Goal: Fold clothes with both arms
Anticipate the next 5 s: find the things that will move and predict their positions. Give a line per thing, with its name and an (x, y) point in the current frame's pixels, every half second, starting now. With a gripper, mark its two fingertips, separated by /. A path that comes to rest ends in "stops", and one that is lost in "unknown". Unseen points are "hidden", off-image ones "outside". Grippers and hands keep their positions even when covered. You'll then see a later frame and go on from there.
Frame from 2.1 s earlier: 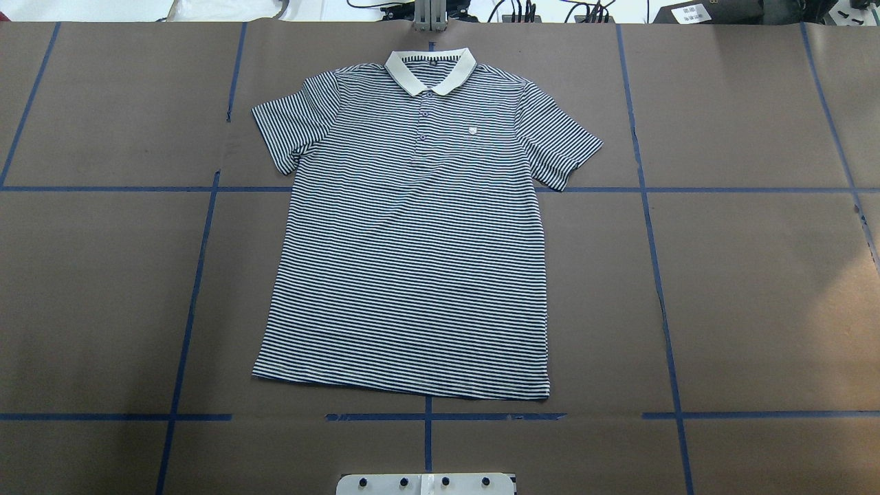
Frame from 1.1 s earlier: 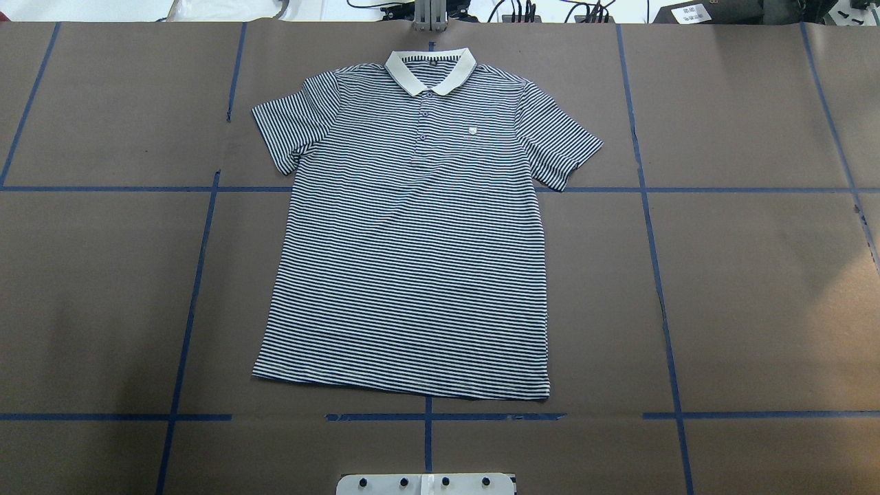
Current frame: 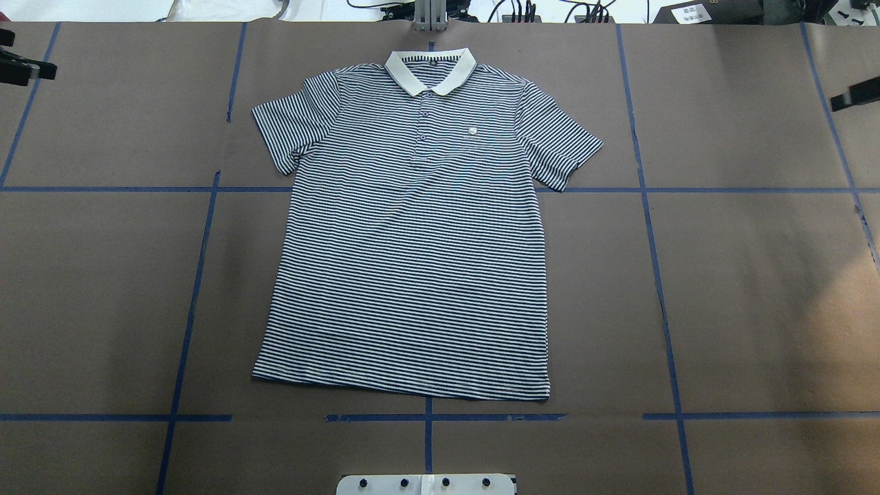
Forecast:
robot's left gripper: (15, 40)/(53, 71) (72, 52)/(109, 79) stops
robot's right gripper: (830, 107)/(874, 100) (639, 92)/(683, 98) (587, 110)/(615, 115) (586, 122)/(612, 126) (584, 135)/(610, 139) (584, 139)/(610, 142) (594, 139)/(596, 140) (587, 131)/(588, 131) (525, 114)/(526, 114) (483, 107)/(483, 107) (468, 106)/(470, 106)

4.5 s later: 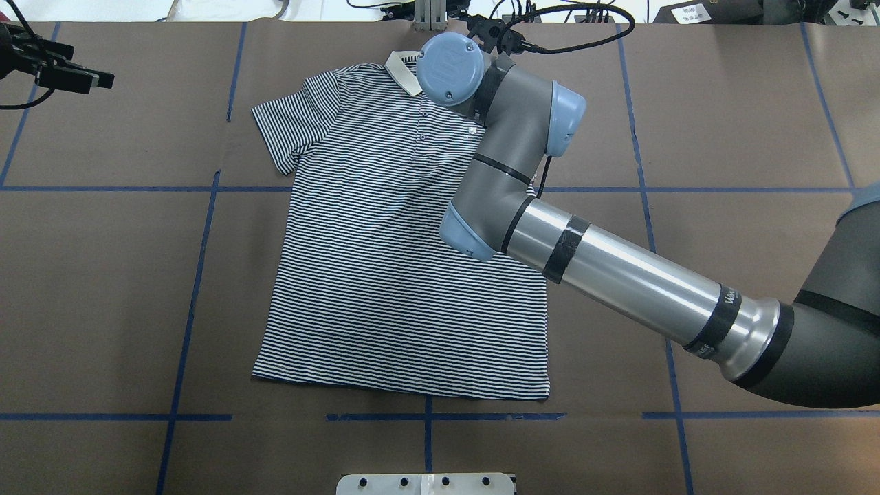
robot's left gripper: (75, 53)/(112, 80) (75, 54)/(112, 80) (75, 54)/(113, 81) (127, 62)/(166, 86) (195, 88)/(234, 93) (219, 84)/(251, 85) (238, 89)/(265, 91) (245, 100)/(271, 102) (244, 101)/(269, 104) (248, 102)/(272, 104) (252, 105)/(273, 107)
robot's right gripper: (482, 107)/(483, 107) (468, 106)/(470, 106) (451, 98)/(481, 110) (463, 75)/(511, 86) (536, 65)/(587, 69) (566, 71)/(617, 72) (571, 73)/(622, 75) (574, 76)/(625, 77) stops

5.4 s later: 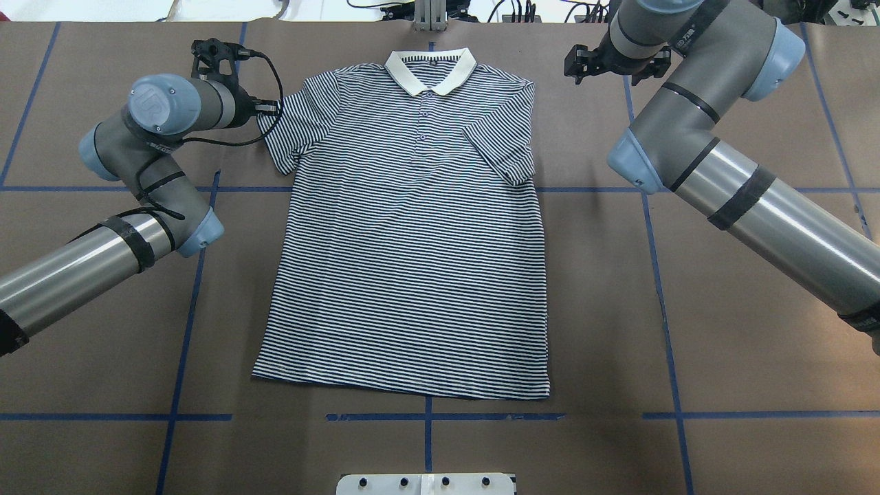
robot's left gripper: (264, 106)/(268, 106) (294, 85)/(295, 85) (366, 103)/(367, 103) (381, 112)/(385, 112) (364, 117)/(402, 121) (289, 156)/(336, 165) (216, 238)/(265, 244) (222, 333)/(265, 331) (247, 357)/(270, 355) (253, 358)/(274, 356) (255, 361)/(274, 360)
robot's right gripper: (578, 80)/(630, 81) (578, 80)/(629, 81) (579, 81)/(630, 82) (579, 82)/(630, 83) (553, 96)/(605, 99) (479, 198)/(533, 208) (474, 342)/(527, 354) (495, 369)/(547, 380) (496, 368)/(550, 380) stops

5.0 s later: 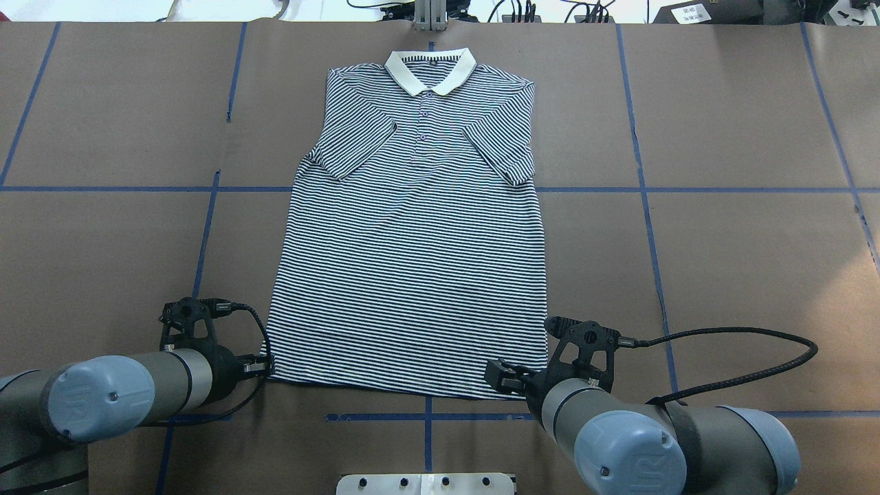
striped polo shirt: (415, 235) (415, 235) (415, 235) (415, 235) (415, 235) (415, 235) (415, 235) (419, 246) (420, 299) (421, 274) (424, 236)
robot's left gripper: (255, 361)/(273, 359) (259, 365)/(272, 364) (266, 365)/(267, 365) (272, 365)/(272, 365) (277, 365)/(278, 365) (278, 365)/(278, 365) (277, 365)/(278, 365) (273, 369)/(273, 369) (239, 404)/(240, 404) (271, 370)/(272, 370) (270, 231)/(271, 231)
robot's right gripper: (501, 365)/(555, 377) (503, 365)/(558, 378) (505, 367)/(557, 379) (516, 372)/(556, 383) (522, 378)/(558, 388) (524, 383)/(555, 391) (539, 386)/(540, 386) (547, 384)/(548, 384) (586, 414)/(588, 414) (584, 379)/(585, 380) (585, 260)/(586, 260)

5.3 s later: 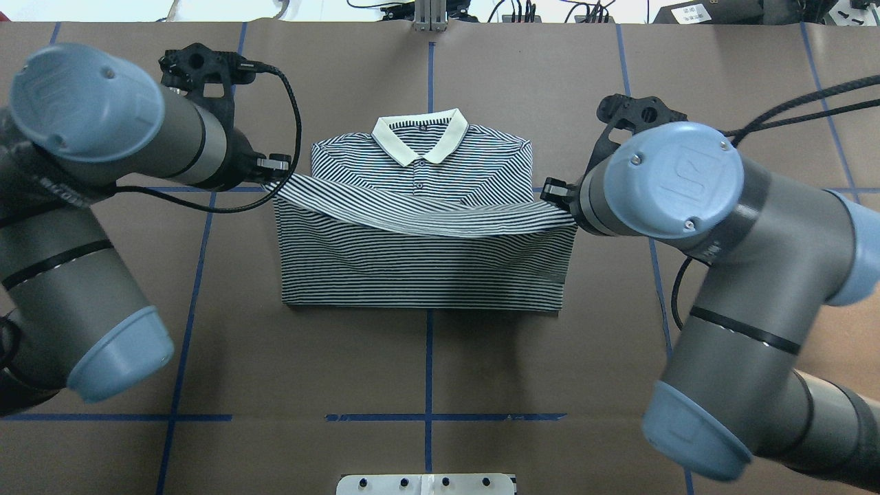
striped polo shirt: (425, 217) (422, 210) (421, 207) (421, 206) (421, 206) (421, 206) (421, 206) (421, 206) (421, 206) (422, 206) (404, 205)
robot's left gripper: (266, 179)/(267, 179) (286, 132)/(286, 132) (292, 129)/(293, 129) (286, 132)/(295, 133) (257, 148)/(302, 157) (254, 207)/(298, 216) (258, 251)/(286, 254) (273, 266)/(293, 267) (284, 273)/(298, 274) (294, 281)/(294, 281) (263, 245)/(264, 245)
robot's right gripper: (578, 211)/(580, 212) (546, 157)/(547, 157) (544, 145)/(545, 145) (538, 152)/(549, 155) (522, 150)/(567, 158) (543, 163)/(593, 168) stops

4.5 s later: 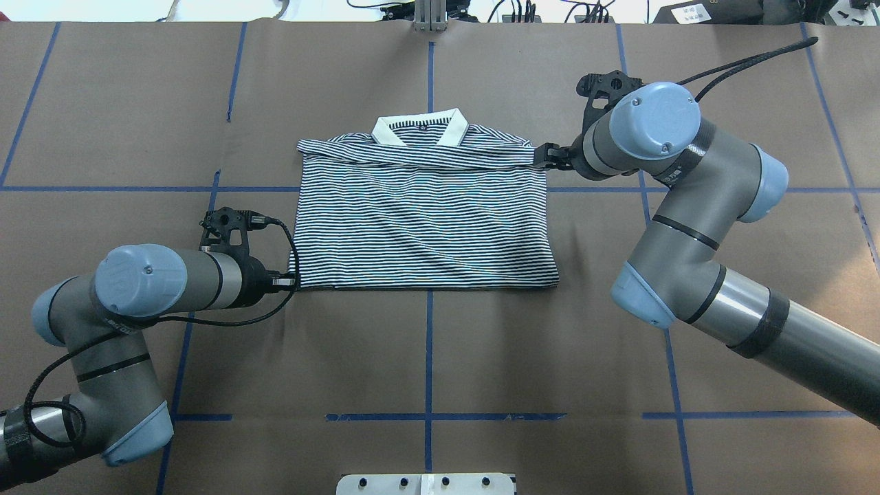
striped polo shirt: (422, 206) (404, 205) (368, 187) (357, 177) (348, 169) (344, 165) (344, 165) (344, 165) (344, 165) (350, 170) (383, 202)
robot's left gripper: (293, 281)/(294, 281) (262, 244)/(263, 244) (225, 128)/(226, 129) (227, 70)/(233, 72) (191, 56)/(228, 70) (183, 56)/(228, 73) (186, 57)/(231, 74) (188, 57)/(233, 74) (188, 59)/(233, 76) (189, 60)/(234, 77) (201, 70)/(245, 86)
robot's right gripper: (547, 166)/(597, 170) (547, 166)/(597, 171) (547, 166)/(597, 171) (546, 165)/(596, 171) (510, 156)/(551, 168) (452, 156)/(481, 172) (433, 177)/(457, 190) (432, 192)/(456, 204) (438, 197)/(453, 204) (451, 203)/(451, 203) (494, 252)/(494, 253)

